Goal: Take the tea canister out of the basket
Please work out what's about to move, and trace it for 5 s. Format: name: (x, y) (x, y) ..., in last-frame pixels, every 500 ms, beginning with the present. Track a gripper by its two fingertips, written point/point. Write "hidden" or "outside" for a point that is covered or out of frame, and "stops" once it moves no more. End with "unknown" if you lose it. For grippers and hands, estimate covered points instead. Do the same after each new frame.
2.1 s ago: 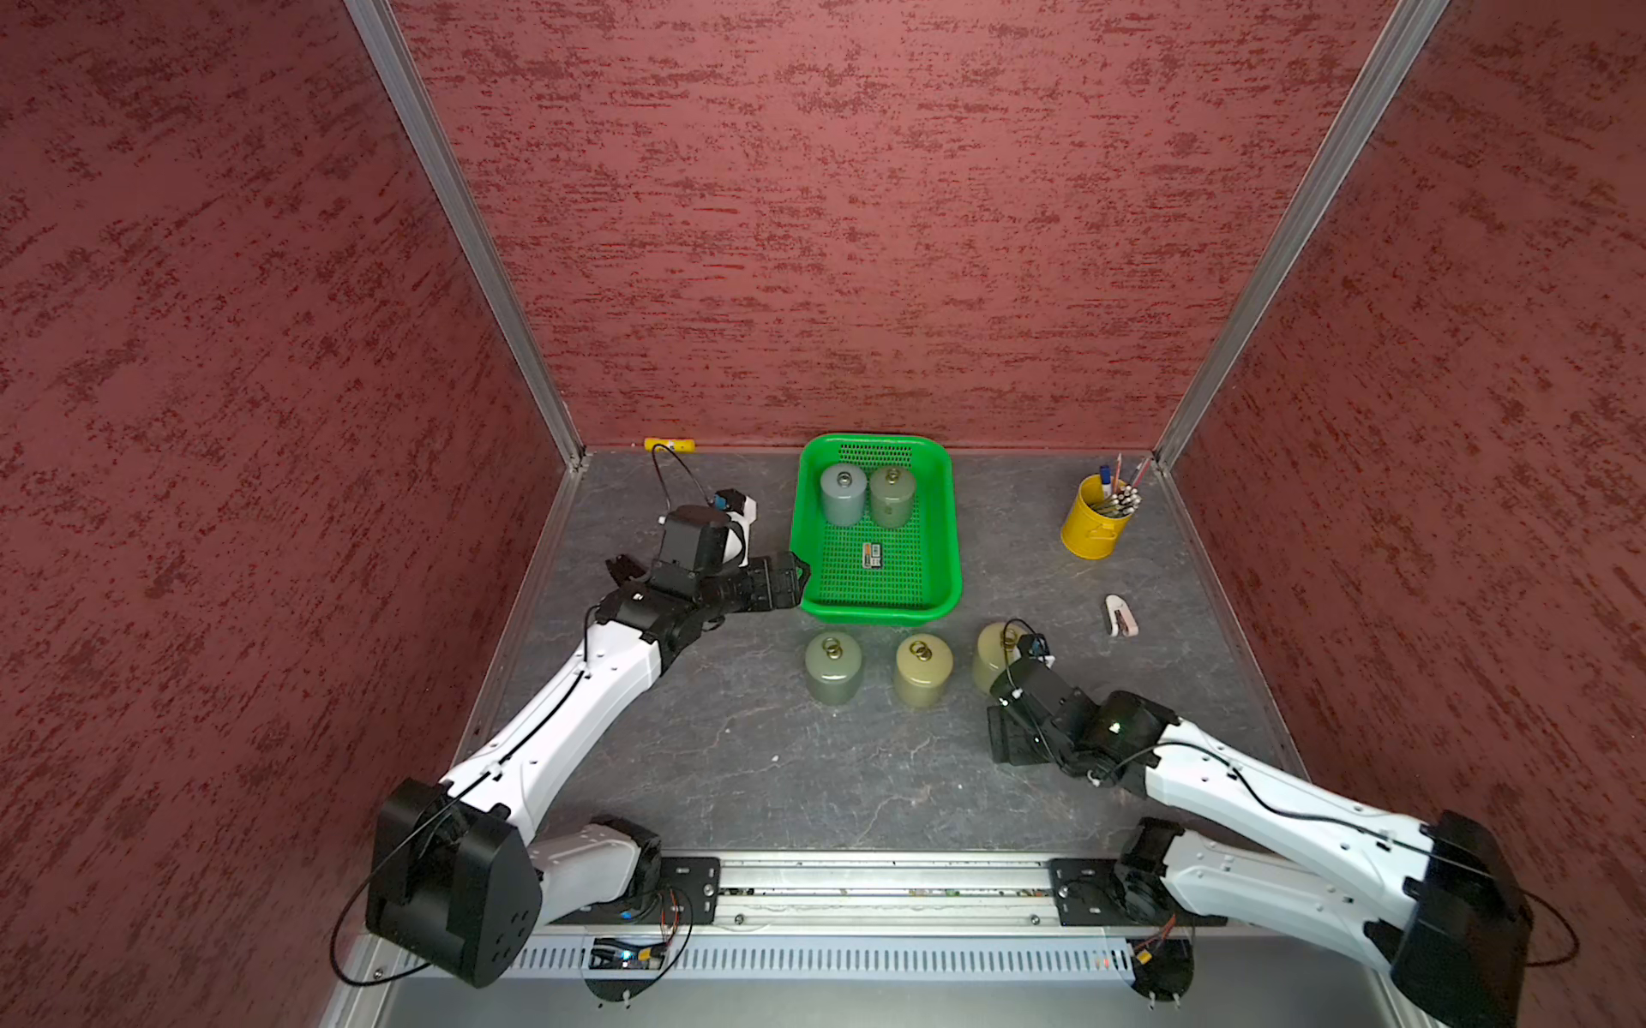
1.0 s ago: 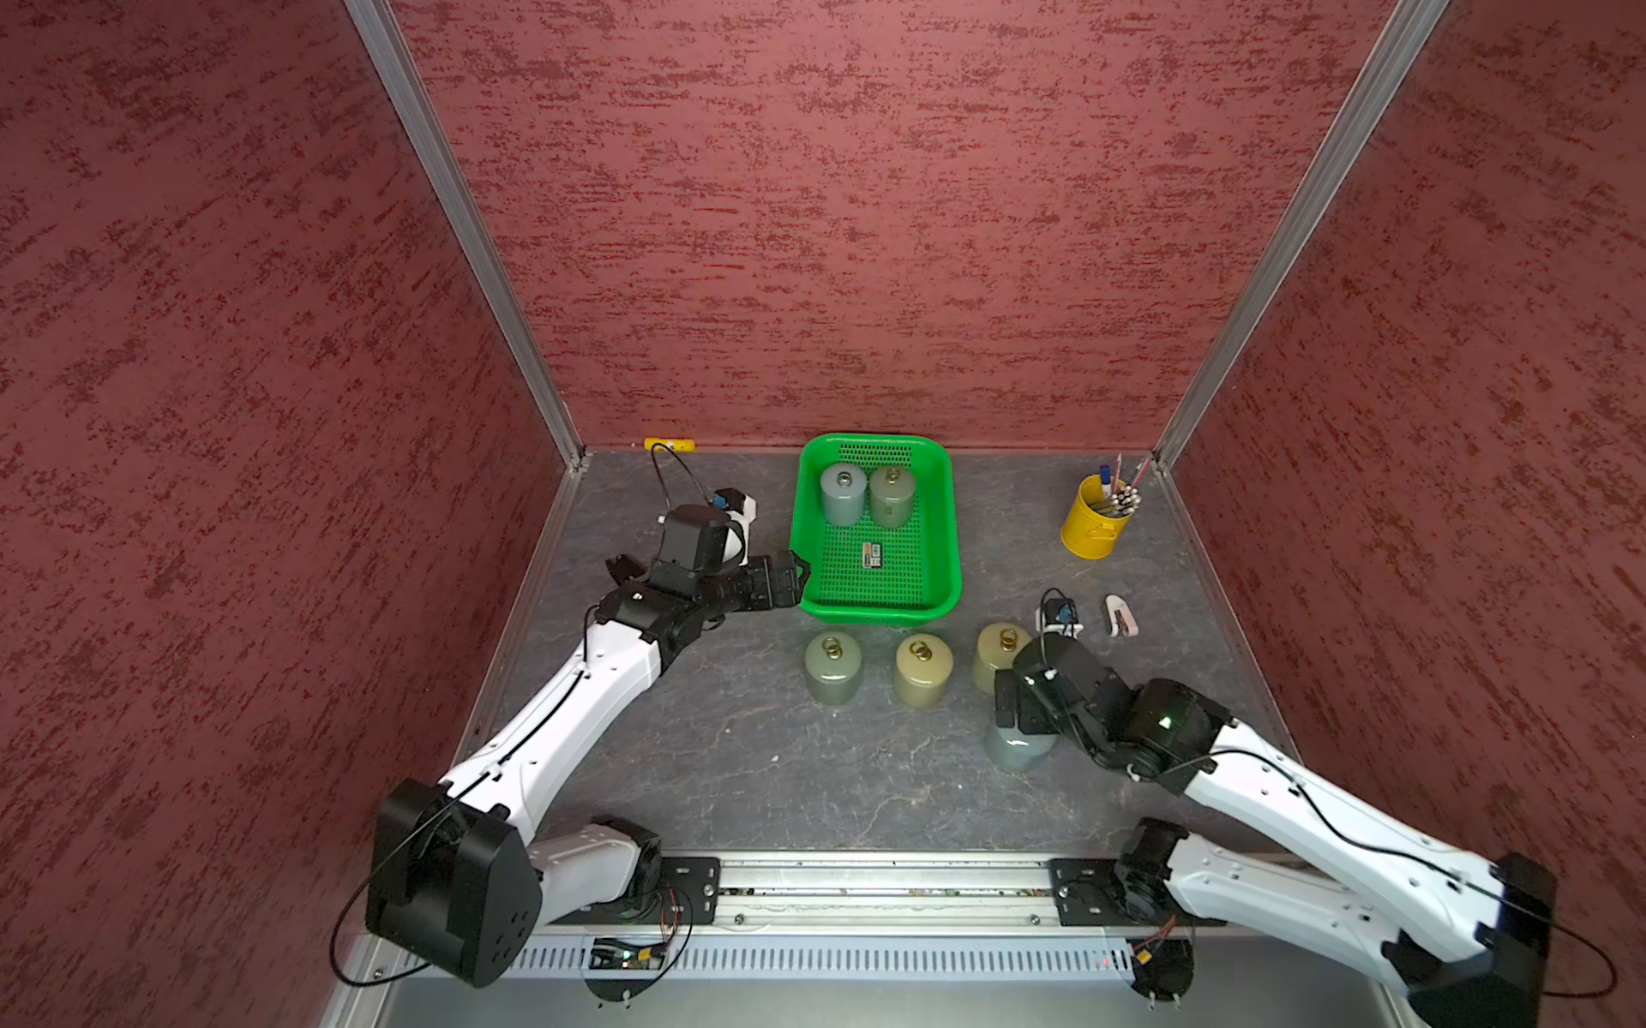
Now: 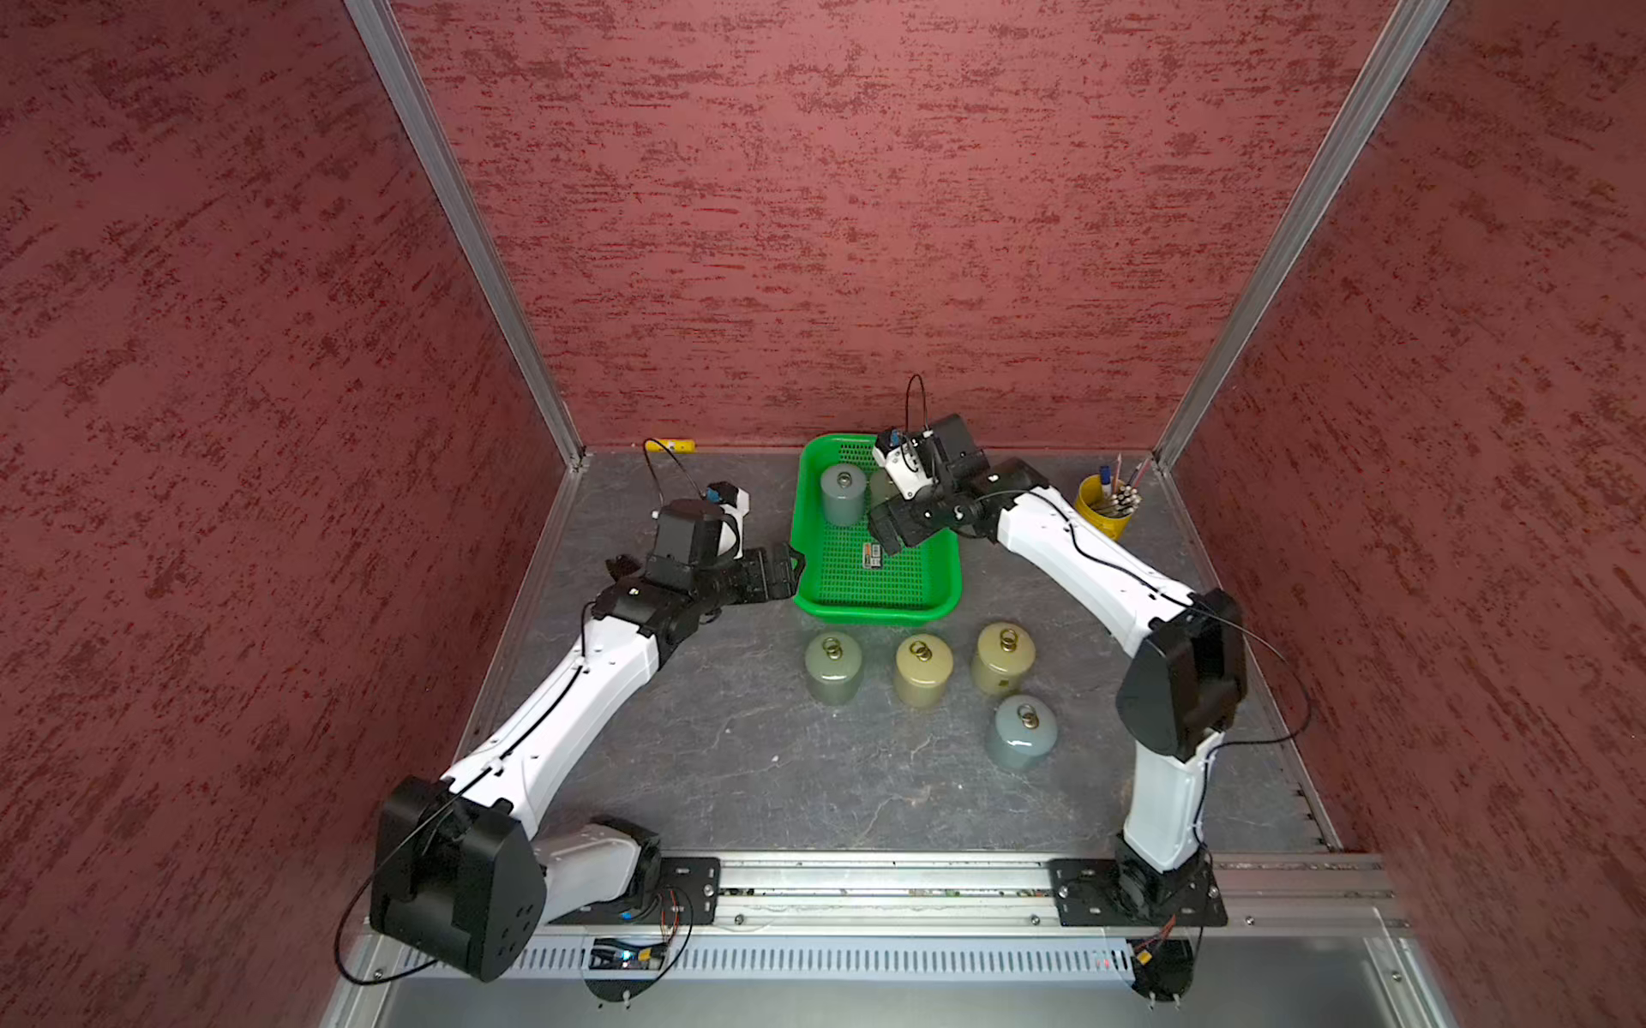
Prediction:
green tea canister: (892, 493) (892, 493) (892, 493) (892, 493) (892, 493) (894, 495) (903, 504) (910, 515) (914, 573) (932, 672) (936, 715)
robot's right gripper: (874, 527)/(923, 497) (859, 488)/(904, 462) (875, 491)/(920, 468) (871, 495)/(914, 473) (869, 500)/(911, 479) (873, 497)/(909, 478) (887, 519)/(925, 500) (889, 508)/(932, 482) (890, 599)/(930, 556) (907, 717)/(943, 669) (914, 744)/(953, 701)

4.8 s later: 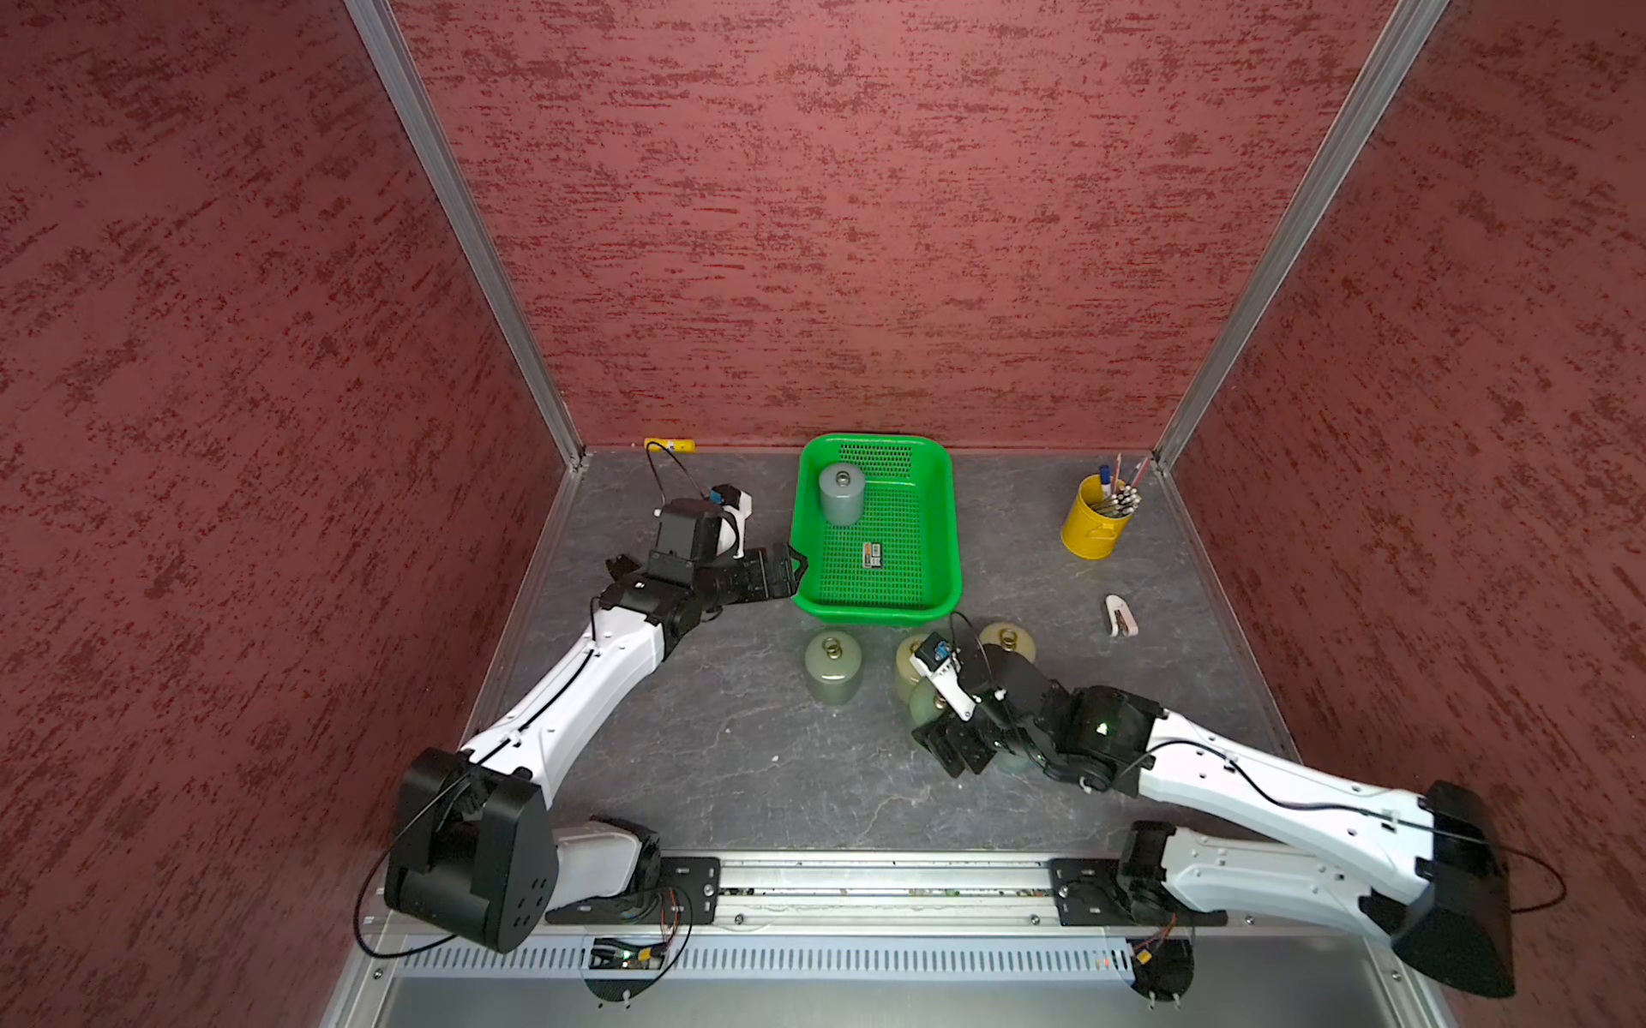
robot's left gripper: (751, 570)/(805, 563) (751, 568)/(805, 561) (751, 568)/(805, 561) (751, 568)/(805, 561) (749, 572)/(802, 565) (748, 575)/(802, 568) (748, 575)/(802, 568) (750, 573)/(803, 565) (791, 502)/(846, 502) (809, 469)/(862, 475) (819, 470)/(869, 476)
robot's right gripper: (915, 737)/(953, 692) (914, 746)/(954, 705) (902, 737)/(943, 699) (900, 730)/(942, 693) (910, 736)/(953, 700) (909, 743)/(952, 707) (905, 738)/(957, 698) (904, 710)/(959, 668) (895, 650)/(957, 614) (896, 647)/(958, 617) (886, 656)/(945, 627)

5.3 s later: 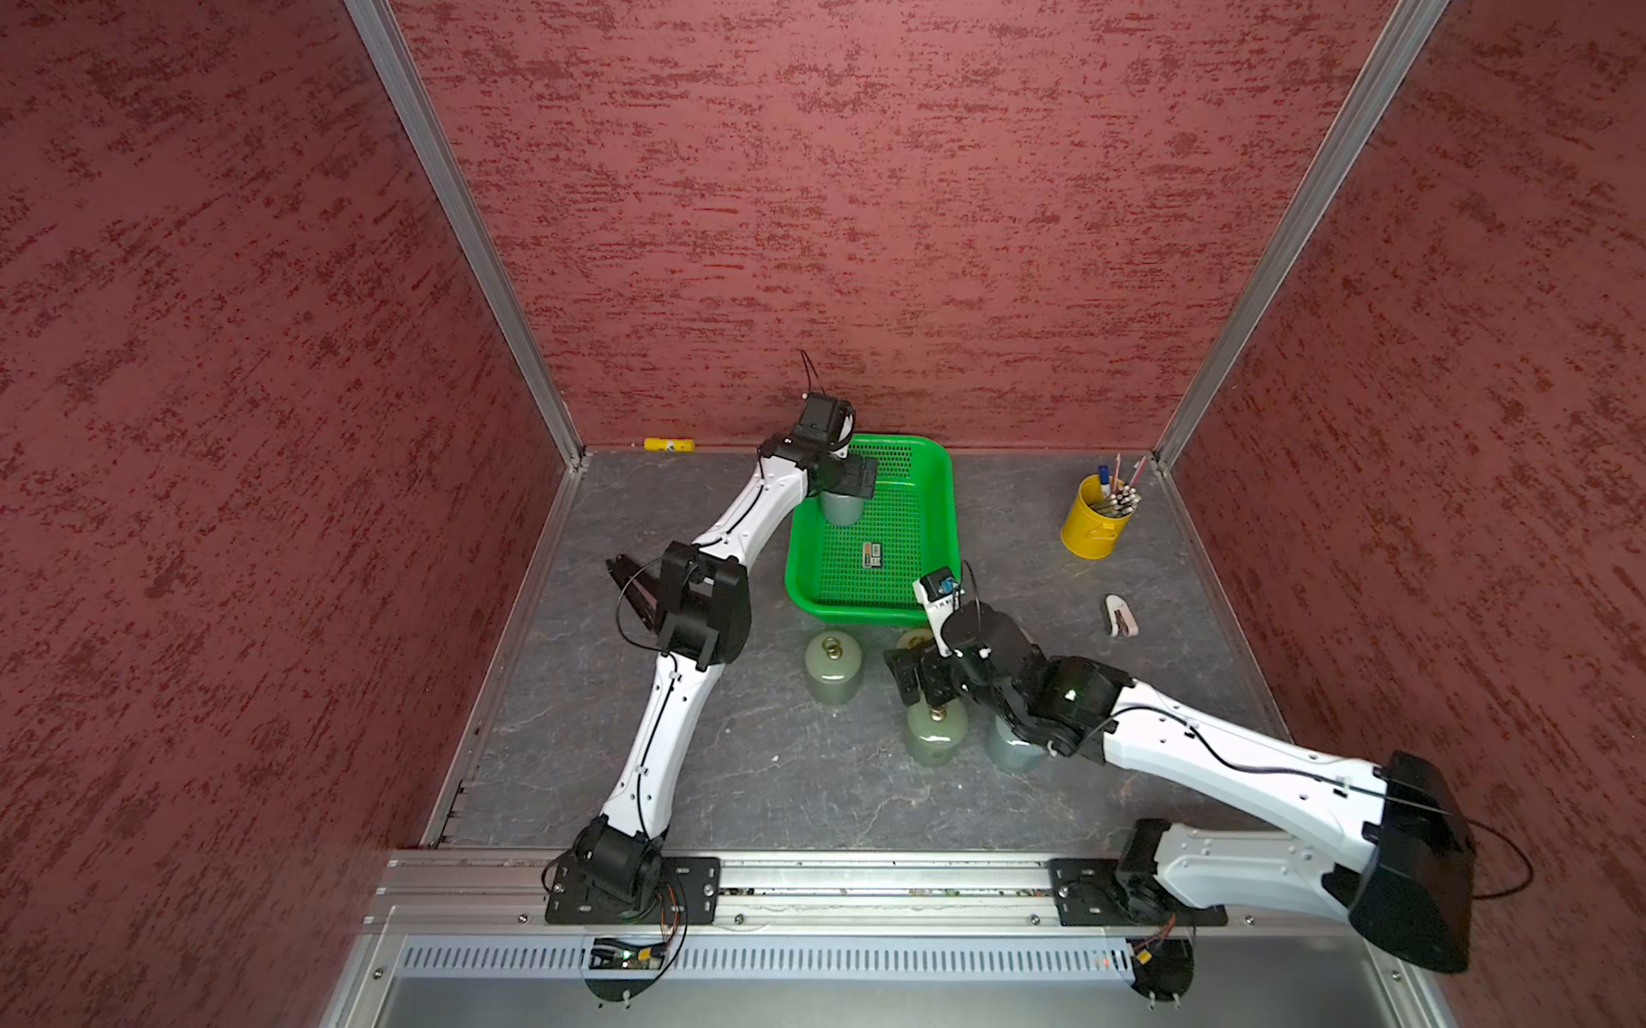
blue-grey tea canister: (844, 493) (844, 493) (846, 495) (844, 504) (848, 525) (854, 551) (859, 589) (857, 709) (856, 722) hidden hidden
robot's left gripper: (822, 472)/(871, 479) (821, 475)/(868, 486) (824, 479)/(868, 492) (825, 481)/(867, 494) (818, 472)/(863, 485) (823, 469)/(876, 490) (827, 582)/(879, 614) (836, 689)/(886, 728) (829, 713)/(879, 746) (831, 704)/(883, 731) (834, 694)/(895, 725)
robot's right gripper: (886, 657)/(944, 628) (886, 655)/(944, 627) (885, 658)/(943, 628) (884, 658)/(942, 629) (897, 636)/(955, 612) (906, 588)/(969, 574) (924, 553)/(986, 551) (915, 547)/(975, 546) (910, 552)/(970, 550) stops

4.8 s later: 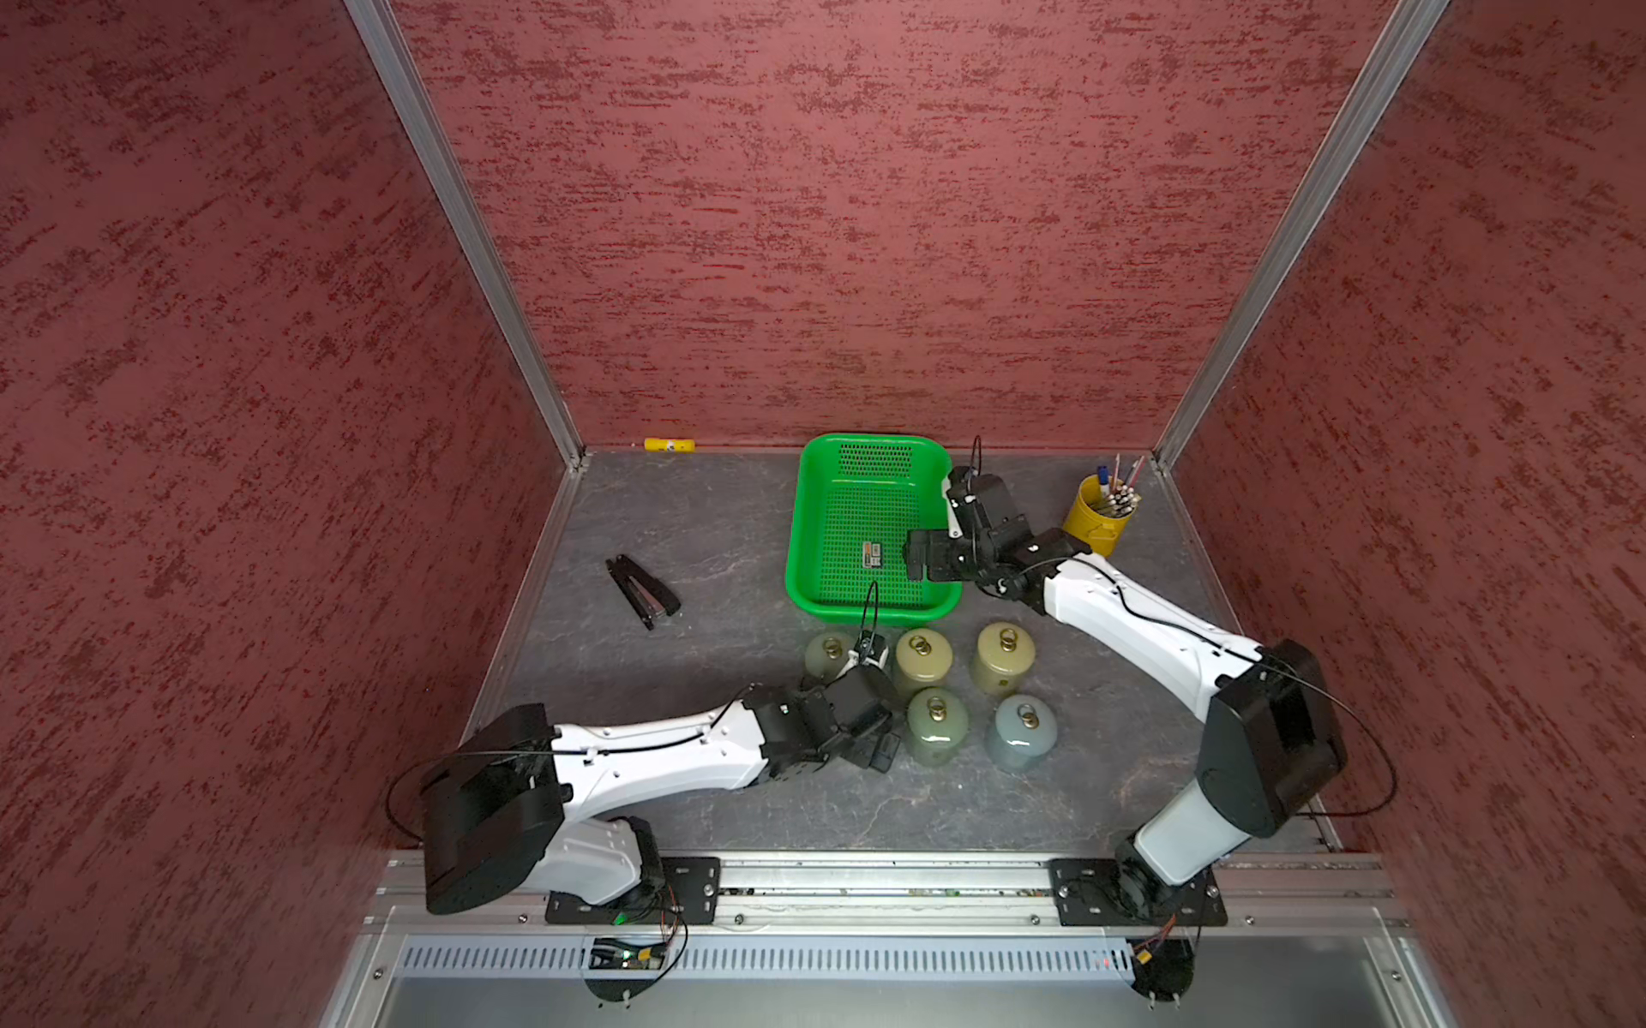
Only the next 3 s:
robot's left gripper: (833, 697)/(893, 727) (844, 671)/(905, 704) (699, 547)/(765, 540) (632, 589)/(691, 575) (624, 581)/(684, 569) stops
robot's right gripper: (905, 551)/(963, 549) (909, 550)/(967, 548) (978, 526)/(1045, 526) (1042, 553)/(1110, 560) (1054, 559)/(1120, 565) (1053, 578)/(1115, 583) (1053, 572)/(1115, 578)

